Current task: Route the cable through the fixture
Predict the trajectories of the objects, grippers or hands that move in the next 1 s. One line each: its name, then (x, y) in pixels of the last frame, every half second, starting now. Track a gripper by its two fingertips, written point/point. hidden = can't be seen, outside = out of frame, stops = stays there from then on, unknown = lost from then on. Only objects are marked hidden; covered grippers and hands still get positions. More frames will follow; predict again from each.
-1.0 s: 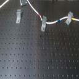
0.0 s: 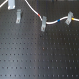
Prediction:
robot gripper: outside (19, 2)/(19, 1) (18, 6)/(19, 5)

